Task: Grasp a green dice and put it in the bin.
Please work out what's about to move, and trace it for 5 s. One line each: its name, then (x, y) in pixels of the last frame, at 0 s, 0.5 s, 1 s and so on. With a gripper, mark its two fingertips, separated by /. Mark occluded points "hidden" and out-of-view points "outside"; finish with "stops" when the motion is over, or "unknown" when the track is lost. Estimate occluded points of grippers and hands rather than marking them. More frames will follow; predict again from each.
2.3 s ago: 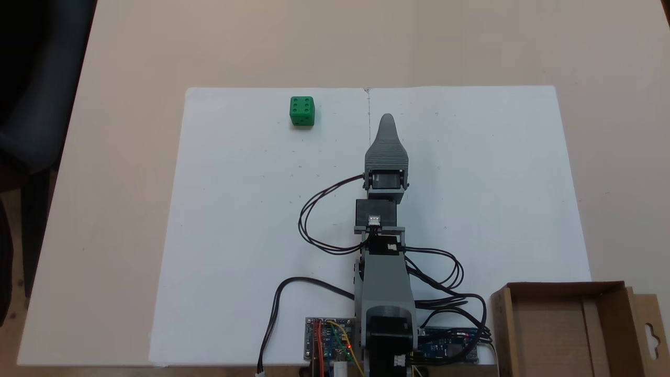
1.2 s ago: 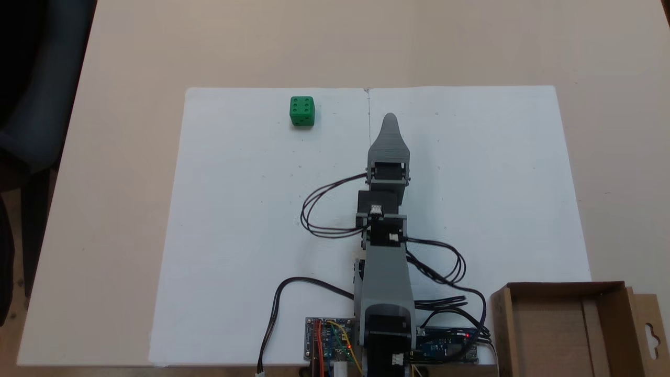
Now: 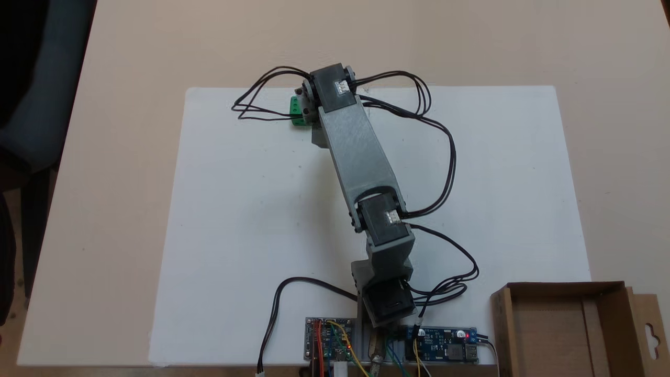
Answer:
gripper: (290, 54)/(313, 87) (279, 32)/(302, 62) (255, 48)/(282, 73) (253, 57)/(280, 80) (262, 56)/(288, 80) (263, 61)/(289, 84) (265, 67)/(289, 88) (270, 71)/(288, 87) (270, 71)/(288, 87) (275, 72)/(289, 85) (328, 73)/(338, 87)

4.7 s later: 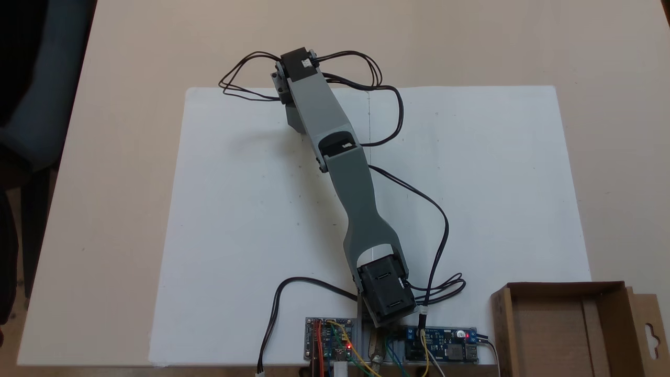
gripper: (281, 73)/(293, 84) (391, 55)/(398, 73) (603, 108)/(584, 127) outside/(651, 279) (661, 363)/(611, 336) outside (652, 2)/(617, 47) (412, 12)/(409, 50) (390, 111)/(389, 140) (378, 123)/(377, 142) (382, 119)/(380, 128)

